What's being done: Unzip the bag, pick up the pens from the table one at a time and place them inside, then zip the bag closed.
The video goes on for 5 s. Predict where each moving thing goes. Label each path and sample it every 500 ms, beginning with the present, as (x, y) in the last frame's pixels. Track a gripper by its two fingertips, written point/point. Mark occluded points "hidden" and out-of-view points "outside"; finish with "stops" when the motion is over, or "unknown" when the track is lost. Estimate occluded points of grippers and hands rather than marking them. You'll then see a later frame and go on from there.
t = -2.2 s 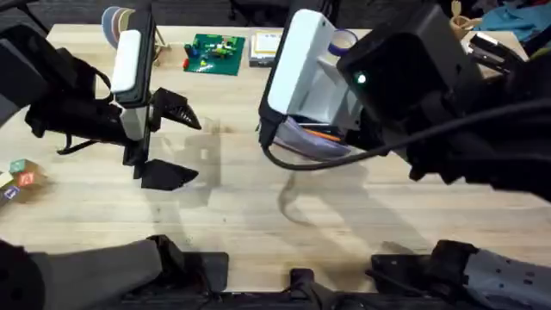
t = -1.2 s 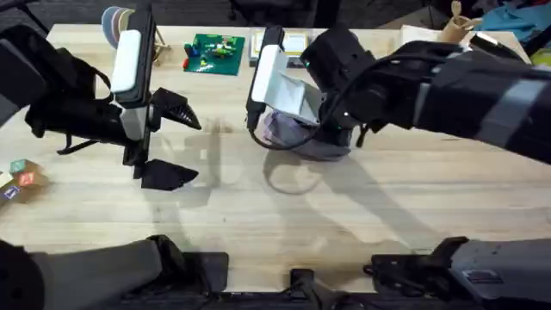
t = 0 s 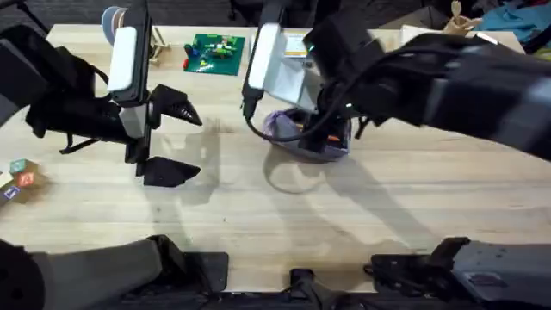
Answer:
robot's left gripper: (202, 124)/(203, 166) (214, 106)/(216, 148) (229, 88)/(236, 126) (243, 102)/(249, 133) stops
robot's right gripper: (305, 130)/(317, 89) (309, 101)/(340, 55) (306, 82)/(353, 60) (279, 90)/(323, 89) (265, 95)/(311, 109) (245, 113)/(287, 133) (247, 106)/(284, 128) (255, 103)/(284, 123) (273, 106)/(284, 115) (278, 110)/(279, 110) (276, 111)/(276, 111)

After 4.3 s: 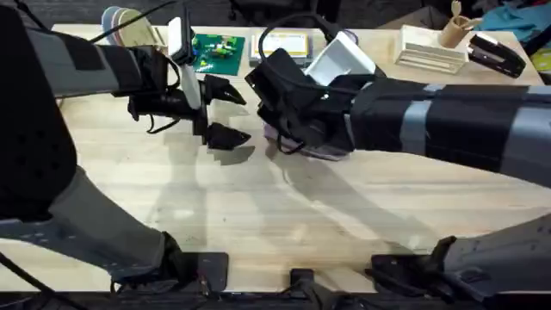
robot's left gripper: (246, 102)/(252, 132) (246, 102)/(252, 132) (246, 102)/(252, 132) (249, 99)/(254, 130) (270, 101)/(272, 134) (279, 107)/(280, 126) (280, 117)/(280, 117) stops
robot's right gripper: (276, 109)/(281, 112) (278, 110)/(278, 110) (272, 104)/(272, 104) (274, 98)/(275, 98) (275, 98)/(275, 98) (272, 100)/(273, 100) (282, 99)/(282, 99) (319, 102)/(319, 103) (377, 113)/(378, 113) (374, 94)/(390, 102) (337, 86)/(375, 94)

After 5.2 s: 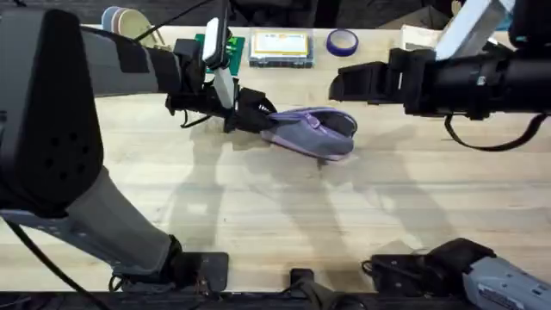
robot's right gripper: (333, 90)/(370, 95) (314, 107)/(358, 102) (295, 117)/(341, 105) (288, 118)/(332, 109) (289, 128)/(329, 114) (294, 119)/(330, 108) (302, 118)/(326, 111) (308, 118)/(319, 115) (313, 118)/(313, 118) (319, 109)/(319, 109) (349, 121)/(349, 120)

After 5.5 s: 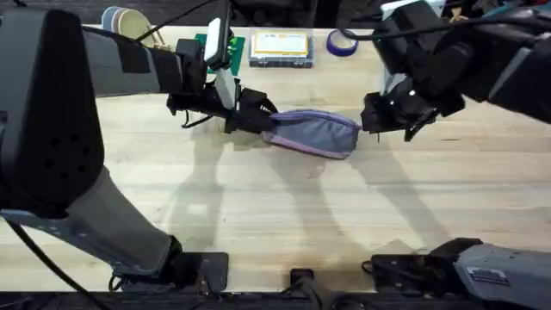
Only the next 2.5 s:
robot's left gripper: (281, 118)/(281, 118) (282, 118)/(282, 119) (281, 118)/(281, 118) (281, 118)/(281, 118) (279, 102)/(281, 135) (274, 103)/(277, 136)
robot's right gripper: (379, 125)/(380, 125) (373, 150)/(374, 150) (370, 143)/(415, 142) (377, 128)/(428, 126) (386, 123)/(439, 121) (388, 126)/(442, 124)

